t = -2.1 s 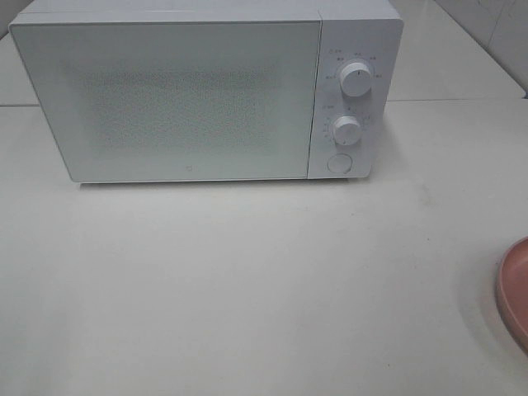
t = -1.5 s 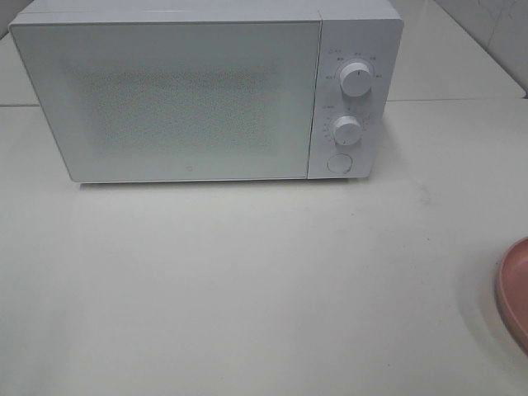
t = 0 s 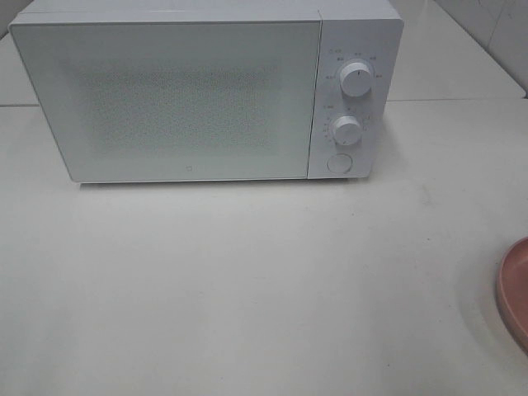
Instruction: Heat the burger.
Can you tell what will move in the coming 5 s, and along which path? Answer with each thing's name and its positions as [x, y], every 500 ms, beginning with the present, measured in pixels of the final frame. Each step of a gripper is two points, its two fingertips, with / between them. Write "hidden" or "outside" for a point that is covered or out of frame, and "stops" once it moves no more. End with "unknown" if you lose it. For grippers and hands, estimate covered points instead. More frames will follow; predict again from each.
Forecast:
black robot gripper: outside [526, 78]/[526, 78] [498, 91]/[504, 91] [446, 125]/[452, 126] [395, 156]/[401, 157] [361, 167]/[367, 167] [360, 166]/[366, 167] [371, 167]/[376, 171] [373, 185]/[375, 191] [370, 185]/[371, 191] [365, 181]/[366, 187]

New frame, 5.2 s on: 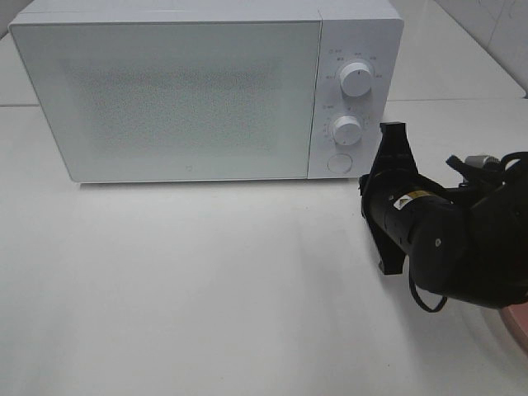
white microwave door: [176, 102] [176, 102] [176, 102] [176, 102] [175, 106] [172, 112] [126, 154] [84, 187] [60, 200] stops
black robot gripper: [363, 179]/[364, 185] [354, 171]/[354, 177] [345, 164]/[345, 169] [338, 161]/[338, 166] [337, 160]/[337, 165] [337, 159]/[337, 164] [336, 159]/[336, 164] [336, 159]/[336, 164] [337, 165]/[337, 170] [334, 186]/[336, 192] [328, 216]/[333, 221]

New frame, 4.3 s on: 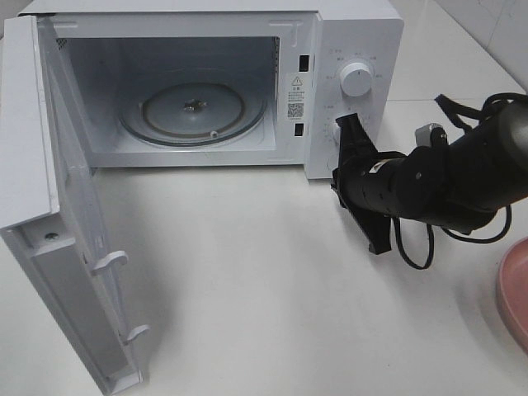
black robot gripper: [337, 174]/[337, 180] [331, 204]/[334, 209] [343, 235]/[350, 239] [427, 268]/[444, 267] [497, 283]/[526, 276] [500, 285]/[526, 278] [503, 288]/[526, 279] [501, 295]/[526, 283] [479, 315]/[519, 296] [472, 319]/[512, 299] [487, 318]/[516, 303]

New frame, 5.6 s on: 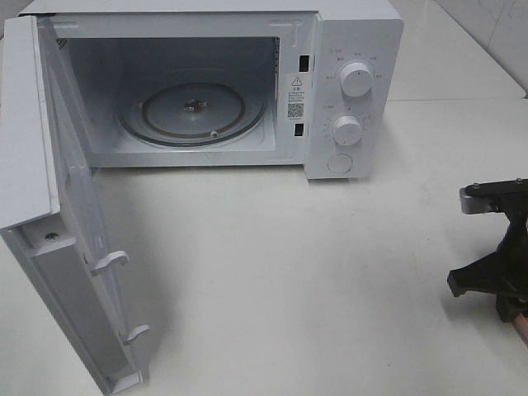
pink plate: [526, 299] [526, 299] hidden hidden hidden [526, 254] [496, 256] [464, 259] [406, 250] [351, 256] [309, 249]
burger: hidden hidden hidden hidden hidden hidden hidden [461, 225] [397, 210] [337, 207] [289, 203]
black robot gripper: [505, 317]/[520, 307] [522, 330]/[526, 320] [526, 328]/[526, 317] [526, 316]/[526, 305] [526, 312]/[526, 299] [526, 299]/[526, 283] [505, 290]/[508, 272] [483, 281]/[487, 261] [430, 264]/[433, 245] [384, 260]/[386, 242] [350, 247]/[349, 229]

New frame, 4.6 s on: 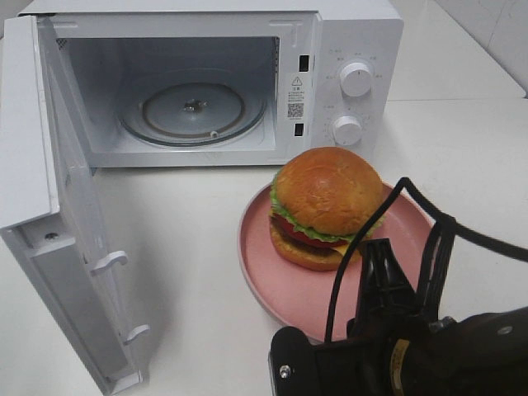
pink plate: [340, 259] [301, 247] [295, 222] [289, 211] [277, 207] [263, 203] [239, 178] [218, 156] [206, 144] [197, 128] [194, 112]
burger: [325, 208] [280, 202] [271, 183] [263, 174] [251, 171] [239, 169] [218, 144] [200, 123] [189, 113] [183, 97] [180, 81]
black robot gripper: [375, 261]/[376, 243] [344, 243]/[342, 226] [333, 214]/[332, 197] [329, 187]/[328, 170] [320, 180]/[318, 164] [310, 177]/[307, 162] [282, 153]/[279, 138] [255, 130]/[251, 115] [236, 115]/[232, 101] [220, 99]/[216, 86] [211, 87]/[208, 74]

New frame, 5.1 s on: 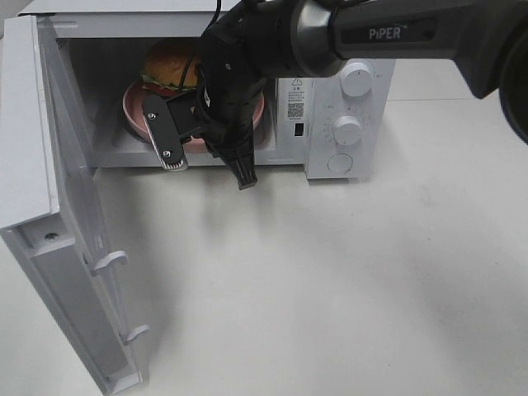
black robot gripper: [210, 86]/[207, 73] [212, 85]/[209, 73] [213, 85]/[211, 71] [215, 86]/[212, 65] [224, 85]/[218, 52] [245, 87]/[240, 48] [290, 102]/[291, 54] [345, 124]/[356, 65] [444, 151]/[468, 96] [516, 190]/[521, 136] outside

